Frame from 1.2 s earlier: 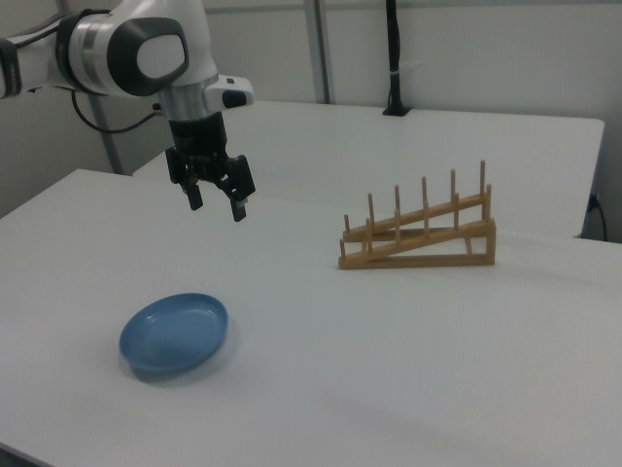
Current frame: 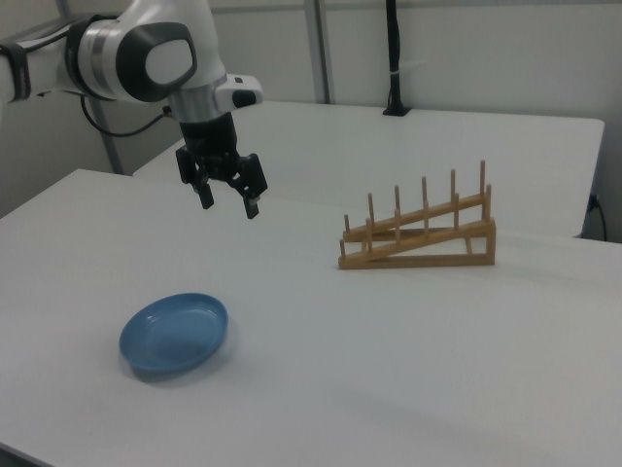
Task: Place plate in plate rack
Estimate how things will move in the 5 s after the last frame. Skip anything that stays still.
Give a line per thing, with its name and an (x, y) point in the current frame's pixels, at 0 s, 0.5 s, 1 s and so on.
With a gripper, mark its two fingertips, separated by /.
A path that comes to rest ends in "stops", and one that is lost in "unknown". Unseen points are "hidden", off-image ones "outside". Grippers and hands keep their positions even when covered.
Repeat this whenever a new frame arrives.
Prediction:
blue plate: (174, 333) (174, 333) (174, 333) (174, 333) (175, 331) (183, 313) (211, 276) (269, 205) (313, 179) (348, 178) (383, 178)
gripper: (251, 215)/(210, 206) (253, 245)/(208, 237) (257, 282)/(211, 274) (250, 306)/(212, 301) (235, 326)/(215, 325) (230, 316)/(222, 316) (240, 261)/(238, 261) (294, 179)/(292, 179) (360, 135)/(358, 136) (404, 137)/(402, 138) (405, 156)/(403, 157)

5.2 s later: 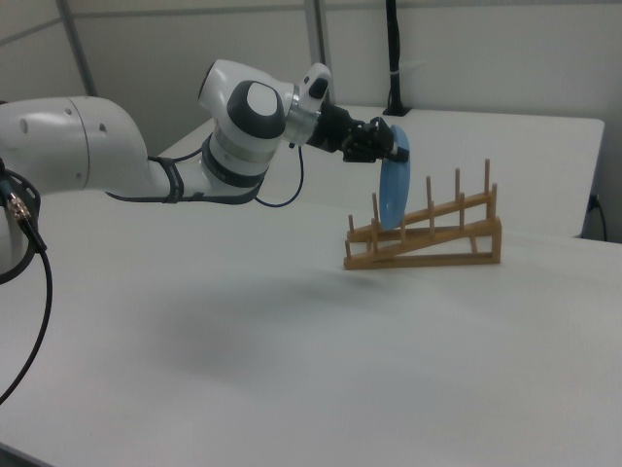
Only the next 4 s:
blue plate: (394, 178) (391, 191) (389, 201) stops
gripper: (404, 156)/(402, 157) (394, 162)/(393, 163) (397, 173)/(390, 177) (398, 174)/(388, 180) (396, 162)/(383, 170) (380, 156)/(364, 163) (363, 123)/(342, 121) (263, 145)/(238, 134) (214, 198)/(181, 187)

